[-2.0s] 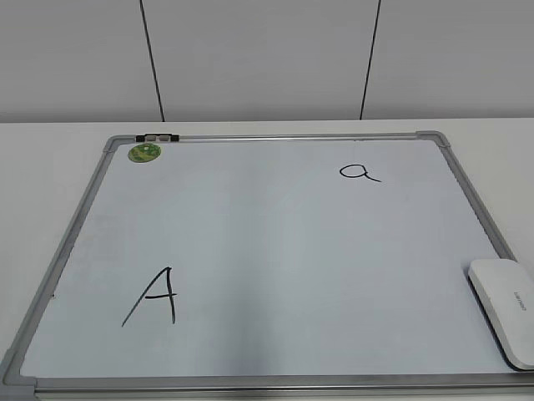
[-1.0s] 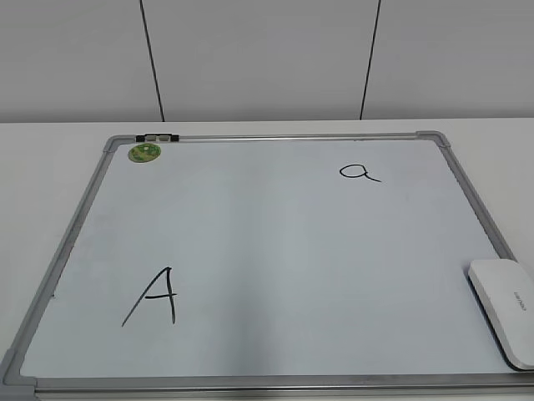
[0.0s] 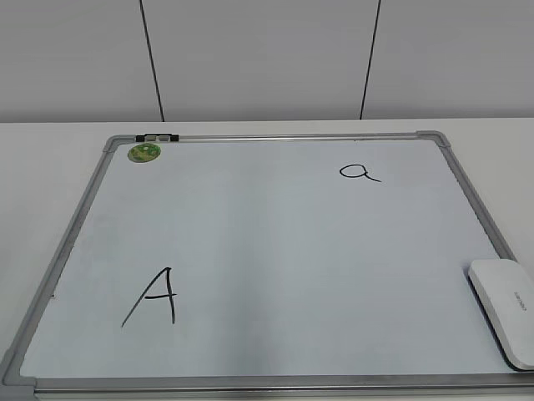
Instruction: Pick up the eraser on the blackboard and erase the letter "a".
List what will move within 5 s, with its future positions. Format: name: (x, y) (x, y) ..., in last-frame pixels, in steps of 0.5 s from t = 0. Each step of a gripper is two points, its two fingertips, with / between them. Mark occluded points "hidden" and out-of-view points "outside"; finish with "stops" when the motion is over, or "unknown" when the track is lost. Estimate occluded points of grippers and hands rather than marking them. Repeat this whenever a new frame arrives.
robot's left gripper: outside outside outside/(36, 198) (41, 215)/(87, 212) (58, 222)/(90, 217) (65, 221)/(83, 217) (67, 227)/(83, 223) (72, 235)/(84, 232) (77, 233)/(81, 232) stops

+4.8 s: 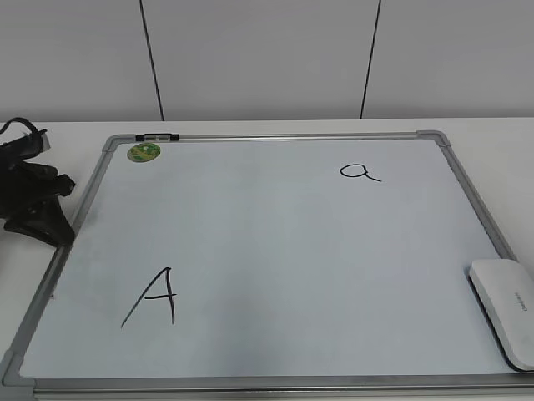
white eraser: (512, 312) (512, 312) (512, 312) (512, 312) (514, 308) (519, 296) (509, 257) (479, 176) (416, 166) (388, 168) (366, 172)
robot's right gripper: outside outside (510, 307)/outside (495, 311)/outside (490, 319)/outside (494, 317)/outside (498, 258)/outside (456, 167)/(498, 164) (393, 166)/(428, 162) (367, 168)/(398, 164) (362, 170)/(392, 168)

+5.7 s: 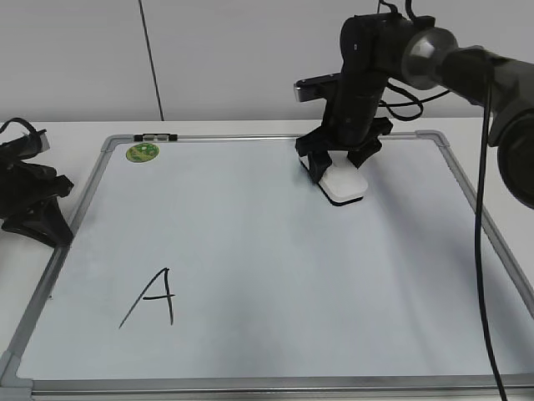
white eraser: (334, 176) (357, 172) (381, 168) (410, 121) (456, 155) (483, 200) (473, 209) (470, 211) stops
robot's right gripper: (313, 181)/(341, 173) (324, 178)/(353, 170) (361, 169)/(391, 163) (389, 114)/(422, 107) (433, 157)/(472, 148) (458, 200)/(498, 198) (448, 209)/(487, 209) stops

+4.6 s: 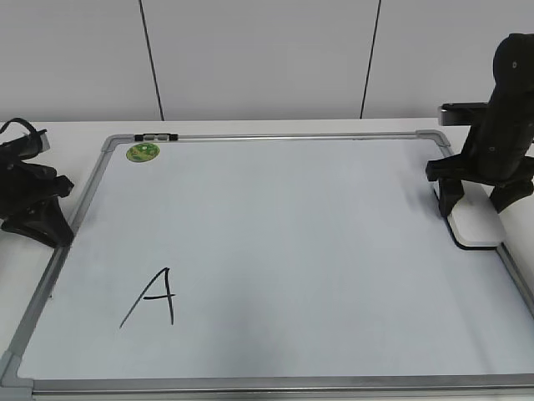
robot's left gripper: (72, 235)/(78, 234) (72, 235)/(79, 234) (71, 236)/(79, 234) (68, 200)/(87, 196) (59, 139)/(84, 133) (30, 53)/(60, 50) outside outside outside stops
robot's right gripper: (447, 212)/(489, 211) (446, 211)/(490, 210) (449, 190)/(495, 188) (447, 186)/(491, 184) (460, 141)/(507, 139) (514, 97)/outside outside outside outside stops

